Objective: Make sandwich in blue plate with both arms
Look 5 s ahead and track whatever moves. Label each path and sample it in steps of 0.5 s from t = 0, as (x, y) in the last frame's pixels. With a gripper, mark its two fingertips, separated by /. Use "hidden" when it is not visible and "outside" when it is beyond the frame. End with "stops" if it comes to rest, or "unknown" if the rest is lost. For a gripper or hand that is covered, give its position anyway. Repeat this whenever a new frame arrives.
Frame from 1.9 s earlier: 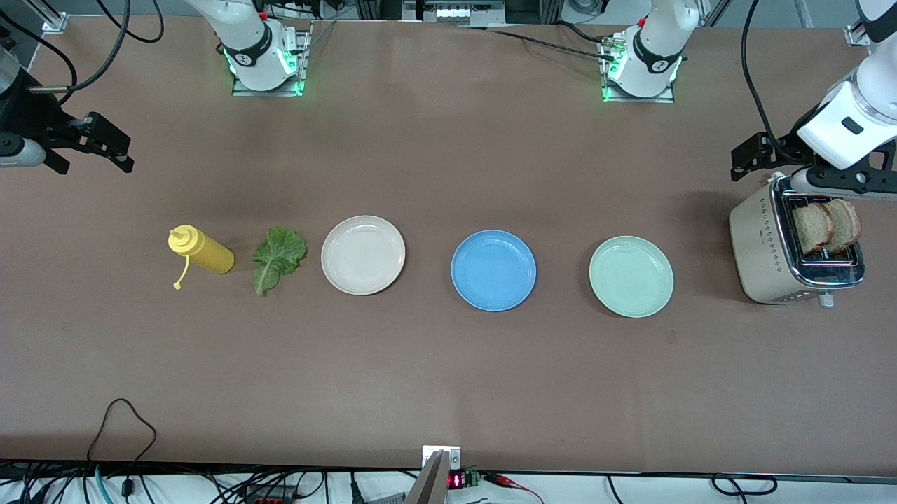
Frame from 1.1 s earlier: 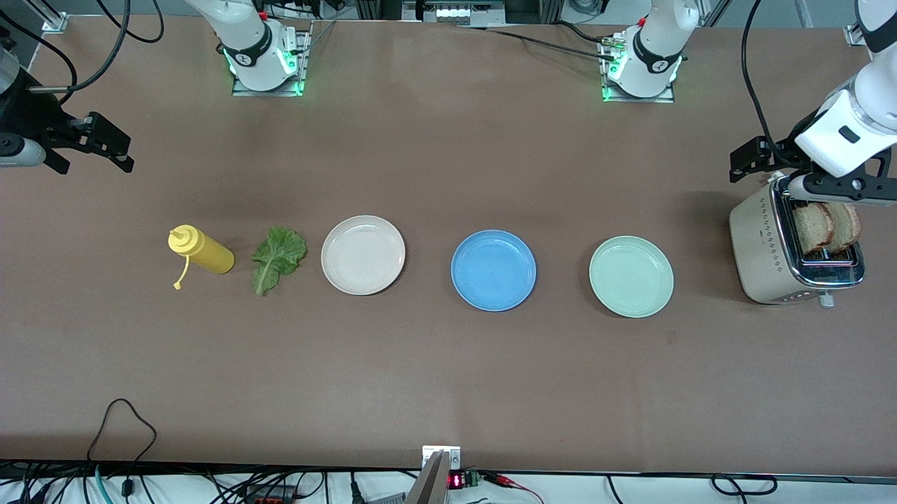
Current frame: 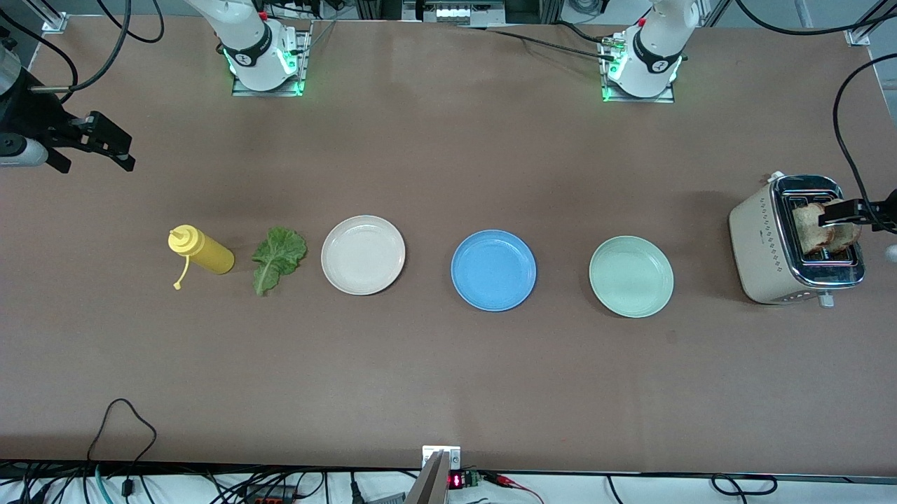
slice of bread: (810, 231) (810, 231) (811, 230) (811, 229) (794, 229) (703, 232) (611, 236) (541, 249) (500, 276) (487, 264) (490, 262)
robot's left gripper: (822, 221)/(871, 226) (810, 225)/(852, 230) (806, 224)/(837, 228) (807, 220)/(818, 221) (824, 215)/(828, 215) (837, 183)/(841, 184) (646, 211)/(649, 213) (538, 237)/(540, 238) (514, 266)/(515, 268) (501, 252)/(502, 253) (503, 248)/(509, 256)
robot's right gripper: (70, 169)/(129, 167) (71, 168)/(130, 167) (71, 168)/(130, 166) (71, 168)/(130, 166) (71, 168)/(130, 166) (71, 168)/(130, 166) (79, 169)/(136, 167) (161, 221)/(209, 217) (226, 254)/(267, 248) (244, 273)/(281, 267) (253, 277)/(269, 275)

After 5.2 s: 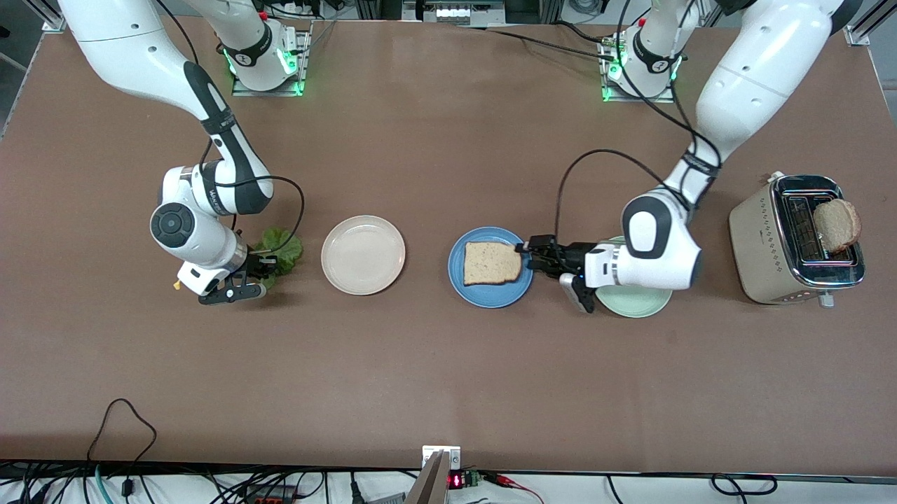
green lettuce leaf: (276, 258) (305, 253) (335, 248) (373, 244) (442, 246) (476, 260) (492, 270) stops
robot's left gripper: (518, 249)/(529, 264) (571, 240)/(593, 269) (639, 230)/(676, 256) (721, 218)/(777, 235) (732, 185)/(790, 191) (722, 177)/(776, 184) (719, 168)/(773, 176) stops
robot's right gripper: (259, 277)/(263, 276) (269, 275)/(271, 274) (305, 255)/(306, 254) (370, 239)/(371, 238) (441, 243)/(442, 241) (479, 271)/(480, 270) (492, 272)/(496, 267) (453, 273)/(478, 244) (317, 265)/(359, 238) (192, 260)/(231, 221) (144, 227)/(172, 183)

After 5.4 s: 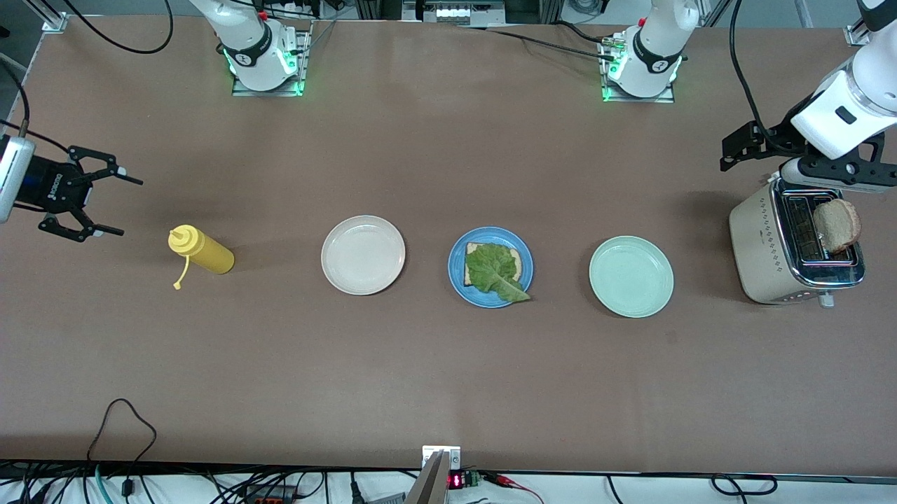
yellow mustard bottle: (202, 251) (202, 251) (202, 251) (203, 251) (203, 252) (206, 258) (230, 273) (267, 292) (305, 311) (347, 308) (370, 301)
robot's right gripper: (125, 232)/(143, 187) (135, 243)/(147, 200) (154, 259)/(164, 219) (175, 270)/(186, 234) (198, 271)/(208, 235) (210, 269)/(216, 243) (231, 281)/(234, 259) (282, 306)/(284, 285) (316, 325)/(319, 304) (364, 324)/(365, 303) (382, 317)/(383, 298)

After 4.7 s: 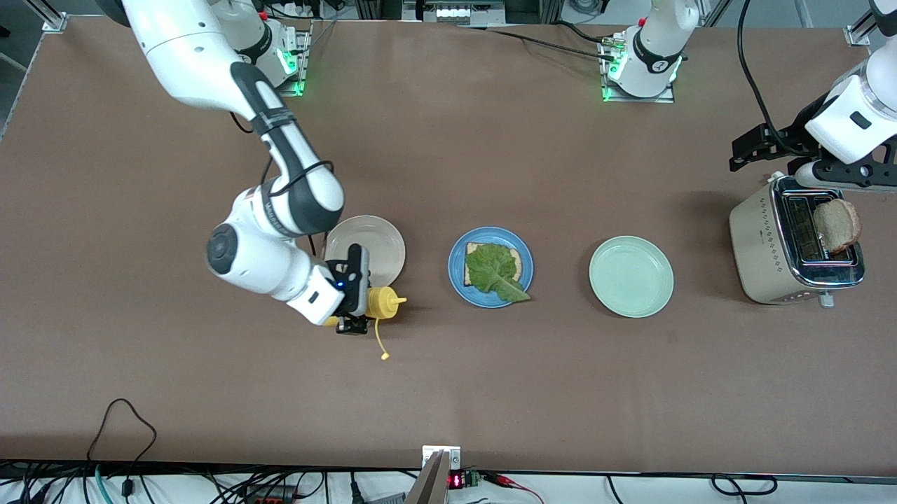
yellow mustard bottle: (363, 307) (374, 297) (392, 269) (407, 255) (419, 263) (418, 268) (365, 285) (288, 280) (210, 262) (218, 263) (226, 264)
robot's left gripper: (733, 166)/(786, 170) (733, 166)/(786, 170) (733, 166)/(786, 170) (733, 166)/(786, 170) (733, 166)/(786, 170) (733, 166)/(786, 170) (734, 166)/(786, 170) (735, 166)/(788, 170) (737, 162)/(789, 165) (795, 172)/(849, 168) (832, 214)/(887, 218)
robot's right gripper: (374, 321)/(375, 300) (390, 311)/(391, 293) (404, 288)/(404, 270) (418, 275)/(416, 259) (429, 283)/(427, 268) (429, 288)/(427, 272) (380, 307)/(384, 288) (305, 299)/(310, 276) (219, 278)/(222, 255) (216, 269)/(219, 249) (237, 273)/(241, 256)

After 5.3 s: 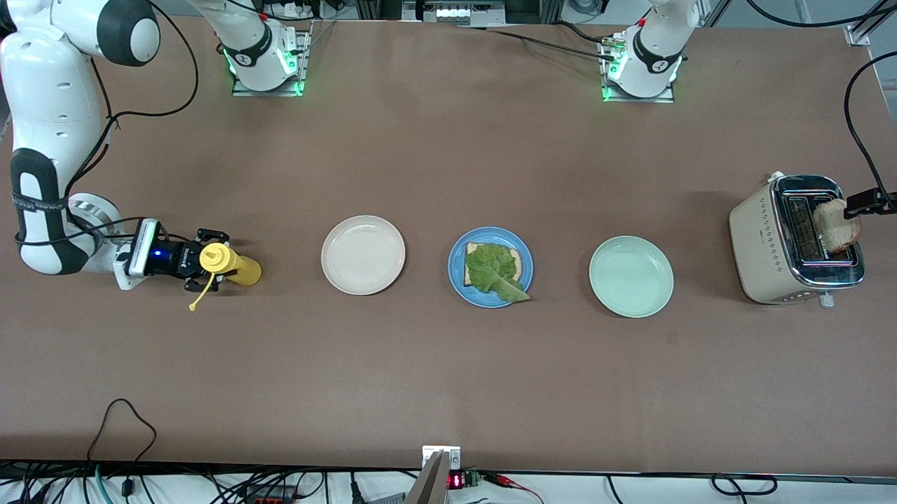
slice of bread: (834, 227) (833, 227) (843, 219) (871, 198) (784, 193) (661, 187) (577, 231) (521, 259) (505, 264) (496, 264) (492, 265)
robot's left gripper: (847, 214)/outside (826, 218)/(863, 223) (838, 221)/(844, 221) (890, 187)/(896, 188) (816, 181)/(820, 183) (677, 184)/(680, 187) (594, 229)/(595, 231) (538, 255)/(539, 256) (514, 261)/(515, 262) (510, 257)/(512, 261) (541, 256)/(551, 276)
robot's right gripper: (239, 272)/(243, 255) (230, 280)/(237, 247) (198, 276)/(206, 238) (151, 276)/(156, 233) (116, 267)/(135, 225) (107, 262)/(141, 230) (118, 253)/(161, 230) (99, 213)/(151, 199) (97, 188)/(151, 178) (89, 187)/(144, 183) (87, 184)/(142, 182)

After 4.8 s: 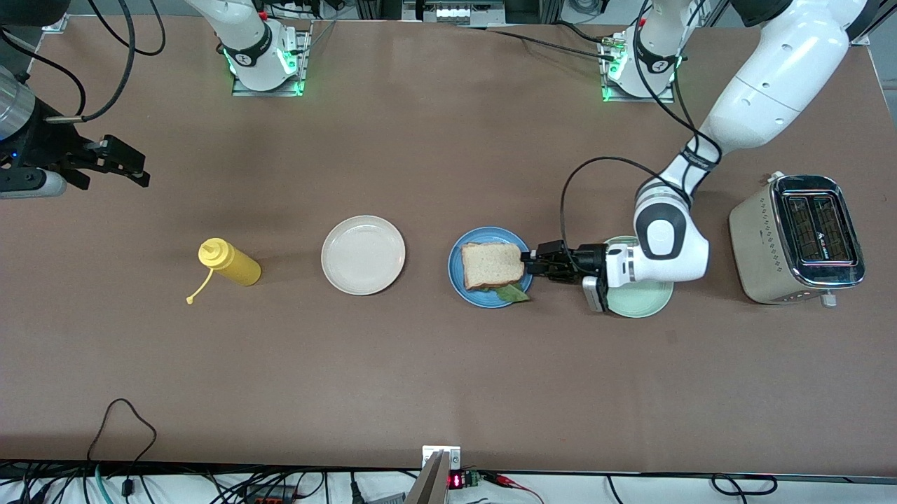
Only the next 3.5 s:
robot's left gripper: (523, 258)/(528, 269) (559, 246)/(572, 272) (596, 232)/(619, 260) (665, 195)/(704, 222) (735, 177)/(792, 188) (735, 173)/(792, 178) (731, 172)/(788, 177) (725, 171)/(782, 177)
robot's right gripper: (89, 185)/(144, 182) (84, 183)/(141, 180) (75, 176)/(133, 174) (67, 169)/(126, 167) (56, 170)/(116, 169) (34, 168)/(95, 169) (27, 167)/(88, 169) (5, 164)/(66, 168)

